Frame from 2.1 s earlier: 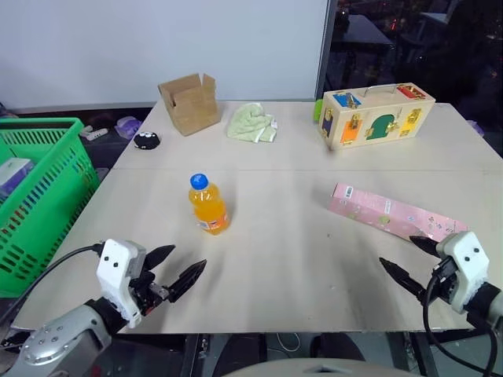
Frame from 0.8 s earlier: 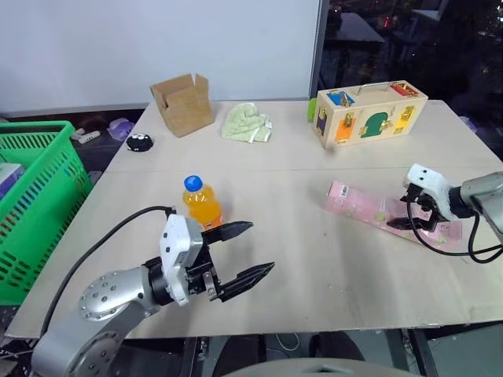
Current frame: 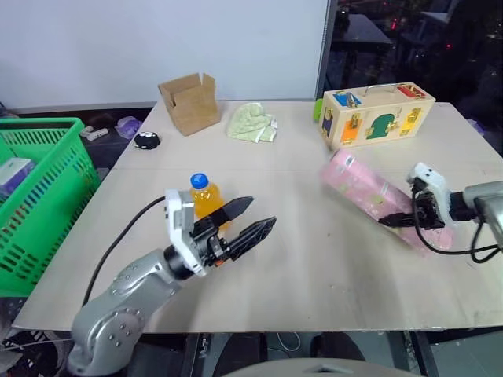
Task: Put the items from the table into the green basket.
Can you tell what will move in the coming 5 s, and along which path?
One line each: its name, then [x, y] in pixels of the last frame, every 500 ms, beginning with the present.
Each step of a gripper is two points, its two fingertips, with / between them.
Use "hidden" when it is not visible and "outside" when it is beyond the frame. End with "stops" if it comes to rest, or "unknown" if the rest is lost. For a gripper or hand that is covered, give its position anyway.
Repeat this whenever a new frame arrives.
long pink box: [386, 202] [337, 192] [293, 194] [214, 141] [93, 69] hidden [5, 196] [7, 191] [6, 185] [5, 179] [5, 179]
orange drink bottle: [209, 205] [202, 206] [196, 208] [203, 206] [216, 202] [233, 197] [239, 196] [232, 198] [219, 200] stops
left gripper: [254, 198]/[277, 218] [265, 187]/[285, 199] [275, 180]/[292, 185] [210, 129]/[227, 127] [91, 60]/[111, 52] outside outside outside [2, 156]/[10, 150] outside outside
right gripper: [391, 206]/[377, 221] [350, 204]/[335, 223] [315, 211]/[300, 236] [310, 168]/[292, 208] [280, 126]/[265, 167] [244, 113]/[231, 159] [243, 114]/[230, 163] [246, 117]/[231, 164] stops

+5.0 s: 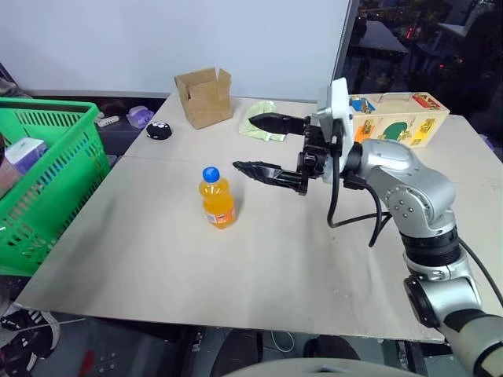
long pink box: [5, 179] hidden [3, 190] hidden hidden hidden hidden hidden [64, 146] [38, 152] [9, 169]
orange drink bottle: [218, 200] [222, 199] [208, 202] [202, 205] [197, 204] [192, 197] [154, 168] [25, 156] [2, 157] hidden hidden
left gripper: outside [96, 139]/[140, 155] [192, 195]/[220, 210] [191, 195]/[220, 209] [192, 196]/[217, 207] [189, 189]/[213, 199] [151, 162]/[177, 165] [28, 147]/[55, 148] outside outside outside
right gripper: [248, 120]/[232, 163] [288, 146]/[271, 181] [329, 185]/[315, 219] [323, 182]/[311, 221] [311, 182]/[299, 224] [304, 177]/[293, 218] [285, 170]/[274, 208] [227, 156]/[213, 196] [211, 129]/[188, 166] [224, 100]/[191, 130] [224, 98]/[192, 133]

